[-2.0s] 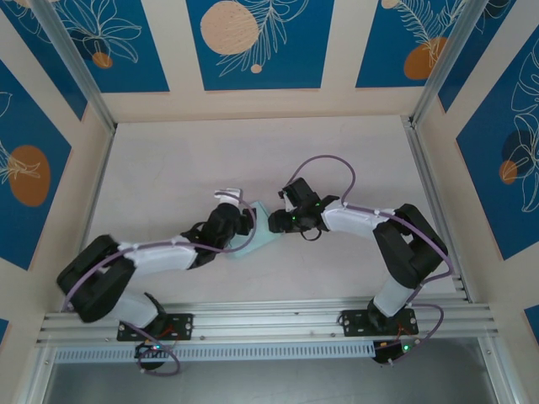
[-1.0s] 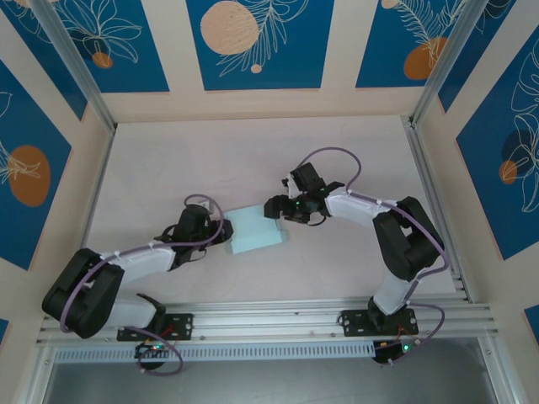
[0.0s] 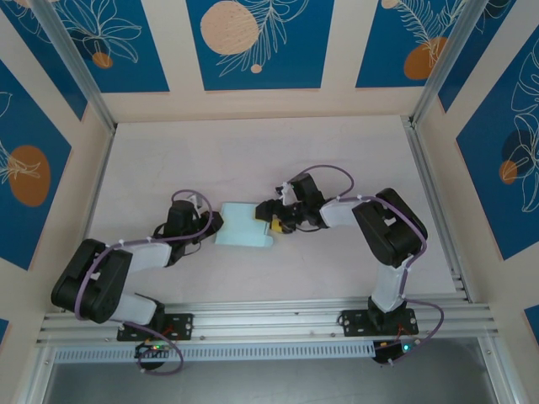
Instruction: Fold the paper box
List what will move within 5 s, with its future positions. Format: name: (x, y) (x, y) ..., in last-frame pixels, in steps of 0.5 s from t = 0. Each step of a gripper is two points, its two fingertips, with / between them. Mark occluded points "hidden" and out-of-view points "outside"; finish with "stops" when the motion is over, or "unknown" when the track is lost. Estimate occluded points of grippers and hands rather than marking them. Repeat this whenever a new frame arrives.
light blue paper box: (244, 225) (248, 220) (253, 221) (259, 226) (267, 230) (278, 232) (282, 234) (280, 234) (278, 235) (257, 232) (243, 215)
robot's left gripper: (218, 220)/(221, 218) (202, 219)/(220, 213) (217, 213)/(237, 242) (241, 221)/(251, 252) (244, 225)/(249, 242) (249, 235)/(251, 244) (255, 221)/(268, 246) (241, 229)/(262, 231) (246, 228)/(252, 227) (235, 224)/(235, 224) (228, 234)/(229, 233)
robot's right gripper: (253, 218)/(266, 226) (257, 220)/(262, 225) (267, 216)/(273, 224) (270, 223)/(276, 233) (275, 220)/(283, 234) (303, 206)/(311, 227) (307, 207)/(317, 225) (298, 203)/(315, 214) (289, 208)/(306, 216) (278, 214)/(294, 222) (269, 211)/(287, 219)

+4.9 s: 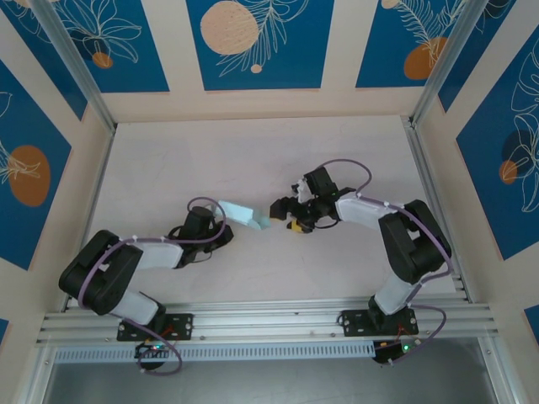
light blue paper box: (239, 215) (256, 211) (258, 211) (259, 210) (255, 210) (251, 208) (249, 206) (247, 201) (254, 196) (261, 201) (261, 213)
robot's left gripper: (230, 233)/(231, 232) (229, 231)/(230, 230) (214, 223)/(231, 215) (223, 220)/(240, 211) (227, 215)/(238, 209) (223, 210)/(226, 207) (221, 204)/(222, 203) (217, 204)/(218, 203) (202, 212)/(213, 202) (216, 195)/(231, 217) (236, 195)/(235, 223)
robot's right gripper: (270, 217)/(287, 226) (263, 199)/(285, 199) (269, 191)/(290, 194) (263, 193)/(279, 197) (262, 196)/(272, 200) (261, 196)/(273, 201) (260, 195)/(273, 201) (250, 196)/(258, 201) (258, 183)/(267, 184) (262, 201)/(272, 193) (261, 215)/(268, 205)

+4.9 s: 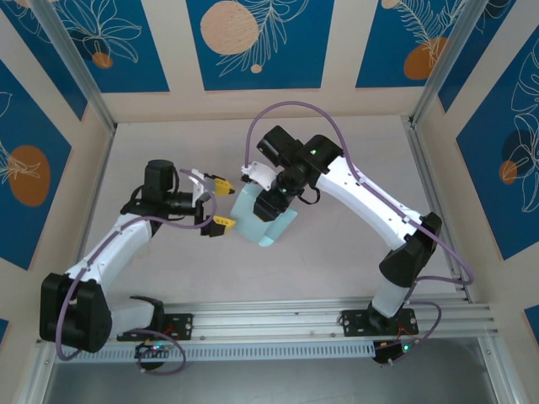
light blue paper box: (262, 214) (257, 212) (254, 208) (254, 202) (253, 196) (252, 190) (252, 189) (253, 189) (257, 201) (260, 217) (260, 223)
robot's left gripper: (234, 192)/(235, 221) (244, 202)/(241, 220) (245, 201)/(243, 211) (242, 194)/(240, 205) (240, 186)/(240, 197) (239, 183)/(240, 194) (242, 182)/(243, 194) (228, 171)/(240, 199) (207, 191)/(228, 212) (150, 196)/(182, 193) (139, 204)/(170, 194)
robot's right gripper: (261, 215)/(268, 205) (256, 213)/(262, 202) (257, 205)/(267, 190) (284, 202)/(298, 181) (270, 217)/(276, 189) (264, 208)/(271, 182) (258, 194)/(260, 181) (259, 191)/(263, 179) (256, 201)/(261, 189) (254, 220)/(256, 207) (255, 229)/(256, 215)

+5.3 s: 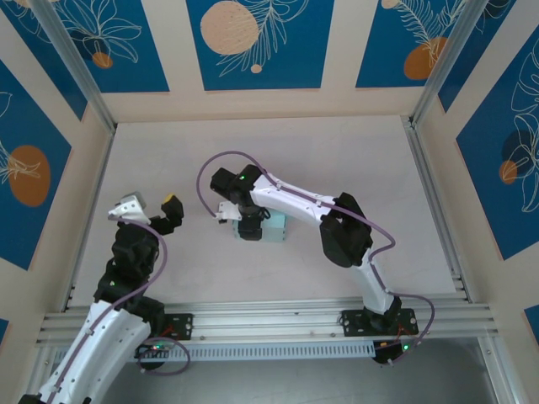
robot's left gripper: (140, 205)/(170, 195) (150, 203)/(180, 197) (191, 194)/(218, 196) (204, 203)/(228, 208) (216, 209)/(231, 216) (227, 208)/(234, 212) (233, 210)/(233, 210) (236, 209)/(236, 209) (234, 212)/(234, 212) stops
robot's right gripper: (254, 234)/(256, 214) (240, 225)/(245, 195) (289, 189)/(311, 179) (296, 217)/(314, 214) (288, 214)/(302, 211) (287, 217)/(296, 214) (286, 216)/(289, 215) (287, 214)/(290, 214) (283, 209)/(285, 209) stops

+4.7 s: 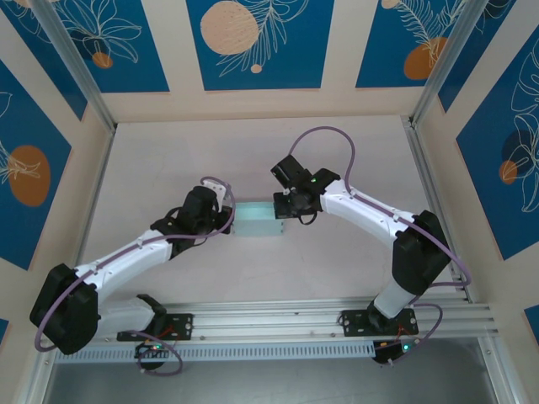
light blue paper box: (258, 219) (257, 220) (256, 221) (249, 222) (247, 222) (247, 219) stops
robot's left gripper: (232, 211)/(232, 211) (232, 212)/(232, 212) (232, 214)/(232, 214) (221, 215)/(241, 218) (210, 211)/(236, 212) (217, 207)/(236, 206) (219, 212)/(236, 211) stops
robot's right gripper: (283, 211)/(283, 211) (282, 213)/(282, 213) (281, 214)/(282, 214) (275, 215)/(275, 214) (273, 215)/(274, 215) (272, 216)/(272, 215) (267, 221)/(278, 218) (260, 222)/(277, 216) (254, 195)/(273, 191) (255, 210)/(273, 208) (254, 213)/(272, 212)

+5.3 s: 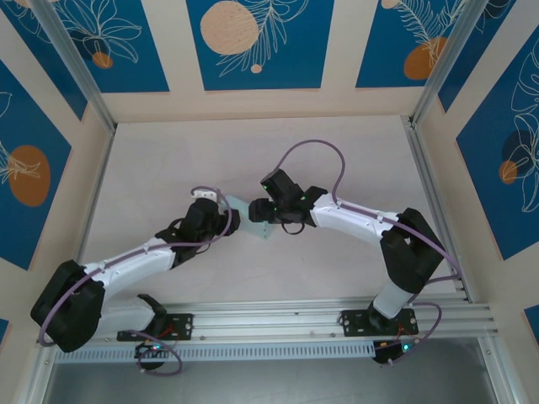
light blue paper box: (248, 217) (248, 217) (248, 217) (248, 216) (256, 219) (264, 221) (269, 223) (274, 218) (280, 205) (277, 196) (277, 196)
robot's left gripper: (217, 214)/(235, 213) (206, 209)/(228, 208) (209, 202)/(226, 200) (219, 203)/(226, 202) (207, 226)/(214, 224) (201, 224)/(217, 220) (234, 183)/(248, 183) (249, 196)/(257, 195) (251, 212)/(258, 212) (213, 198)/(232, 196) (155, 209)/(186, 207)
robot's right gripper: (255, 214)/(272, 214) (255, 215)/(272, 215) (255, 215)/(272, 215) (254, 214)/(271, 214) (249, 227)/(266, 224) (270, 244)/(294, 239) (258, 254)/(288, 250) (274, 244)/(297, 243) (297, 223)/(318, 221) (299, 210)/(324, 208) (335, 207)/(366, 211)

